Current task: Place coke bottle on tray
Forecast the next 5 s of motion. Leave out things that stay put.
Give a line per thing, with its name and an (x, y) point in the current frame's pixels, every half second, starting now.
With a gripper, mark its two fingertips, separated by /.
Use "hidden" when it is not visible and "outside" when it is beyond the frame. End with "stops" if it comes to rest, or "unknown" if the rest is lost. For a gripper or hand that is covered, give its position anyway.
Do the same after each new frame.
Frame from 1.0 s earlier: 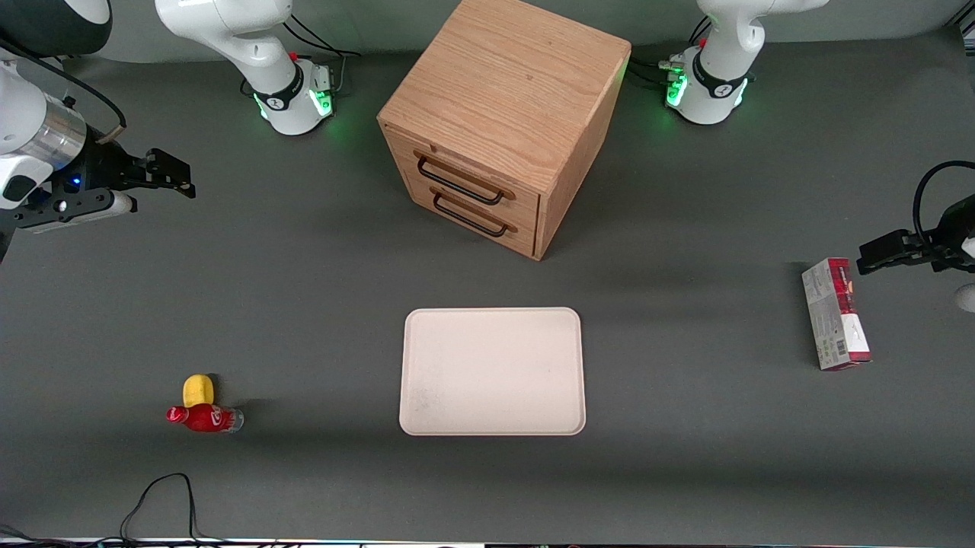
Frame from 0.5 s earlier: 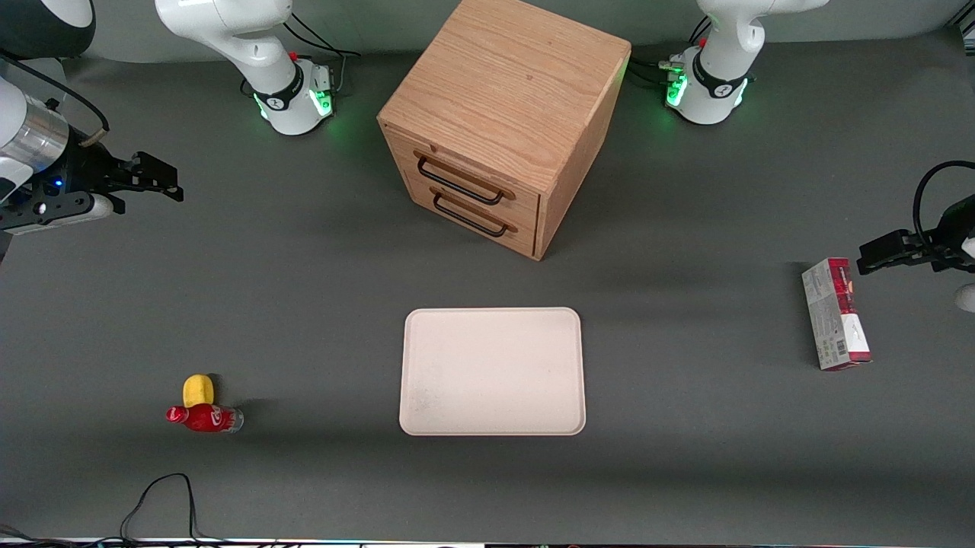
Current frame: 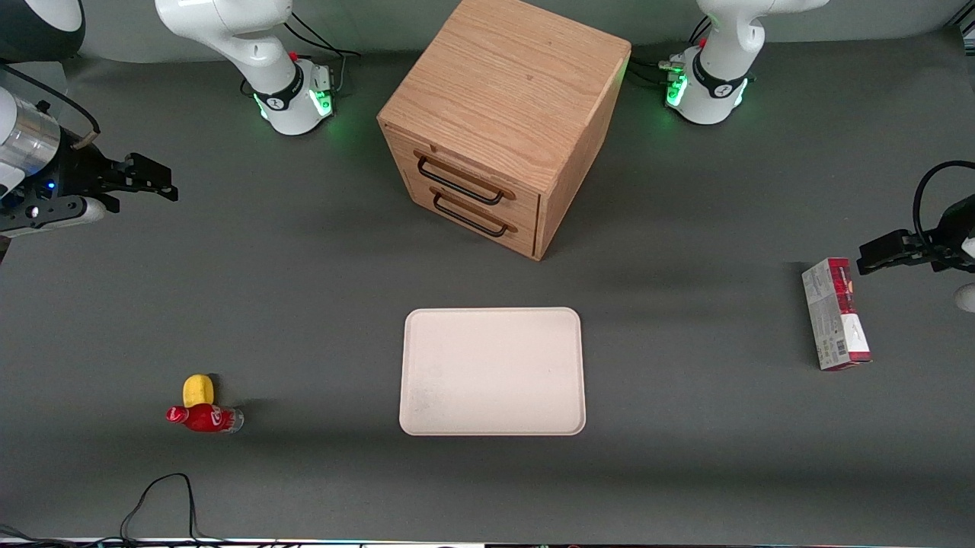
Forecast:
red coke bottle: (207, 417) (207, 417) (207, 417) (207, 417) (207, 417) (207, 417) (207, 417) (207, 417) (207, 412) (196, 375) (176, 317)
gripper: (121, 207)/(175, 196) (92, 221)/(147, 214) (66, 325)/(120, 323) (83, 343)/(135, 341) (127, 384)/(176, 381) (157, 413)/(204, 408) (163, 420)/(209, 413) (170, 419)/(203, 412) (177, 415)/(192, 411) (154, 386)/(170, 382) (127, 314)/(143, 310)

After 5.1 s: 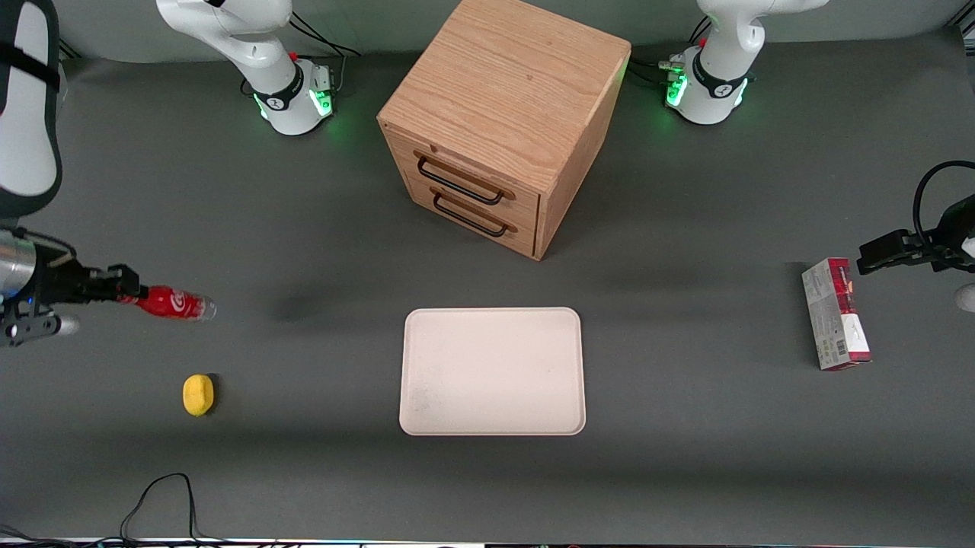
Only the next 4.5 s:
red coke bottle: (171, 303) (217, 320) (264, 338) (338, 373) (381, 399) (407, 405) stops
gripper: (130, 297)/(146, 293) (152, 281)/(168, 277) (223, 322)/(241, 321) (313, 368)/(329, 370) (359, 390)/(374, 393) (388, 394)/(403, 397) (389, 394)/(406, 397) (375, 382)/(421, 392) (276, 362)/(327, 364) (177, 266)/(227, 262)

